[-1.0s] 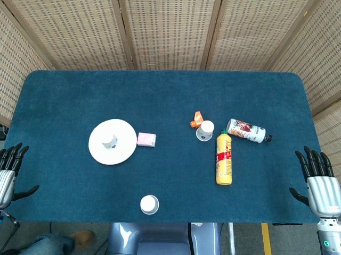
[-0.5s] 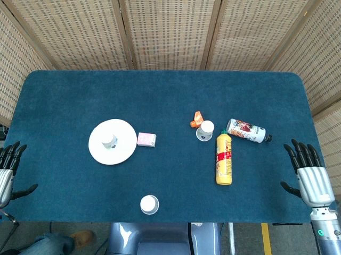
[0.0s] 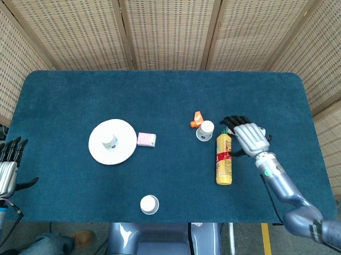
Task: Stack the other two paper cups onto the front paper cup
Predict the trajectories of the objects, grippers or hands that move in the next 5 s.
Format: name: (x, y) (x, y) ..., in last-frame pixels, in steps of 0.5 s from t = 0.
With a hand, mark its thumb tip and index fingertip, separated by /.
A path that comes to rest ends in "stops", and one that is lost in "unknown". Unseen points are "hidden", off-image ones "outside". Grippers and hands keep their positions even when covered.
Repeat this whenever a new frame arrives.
white paper cup: (205, 131) (205, 131) (204, 130) (192, 142) (171, 172) (155, 199) (147, 203) stops
left robot hand: (38, 178)/(28, 140) (40, 177)/(29, 139) (40, 177)/(30, 139) (42, 178)/(32, 140) (44, 181)/(35, 142) (44, 182)/(35, 143) (44, 181)/(35, 142) (44, 182)/(35, 143) (44, 181)/(35, 142) (44, 176)/(35, 138) (72, 151)/(76, 113)
right robot hand: (229, 153)/(220, 123) (206, 140)/(202, 117) (201, 136)/(198, 119) (192, 147)/(188, 134) (174, 181)/(165, 168) (159, 207)/(147, 198) (150, 212)/(137, 203) (150, 211)/(134, 199) (169, 197)/(138, 174) (209, 154)/(188, 135) (265, 180)/(262, 144)

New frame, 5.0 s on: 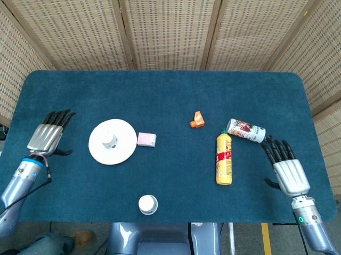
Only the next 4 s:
white paper cup: (109, 140) (109, 140) (109, 140) (111, 141) (120, 151) (133, 191) (140, 200) (144, 203) (145, 206)
left robot hand: (72, 151)/(76, 113) (100, 148)/(109, 120) (106, 146)/(112, 129) (107, 146)/(111, 131) (114, 158)/(119, 142) (122, 197)/(134, 182) (129, 206)/(144, 192) (136, 209)/(151, 197) (134, 210)/(168, 185)
right robot hand: (265, 180)/(262, 144) (276, 182)/(277, 146) (276, 182)/(277, 145) (276, 182)/(277, 145) stops

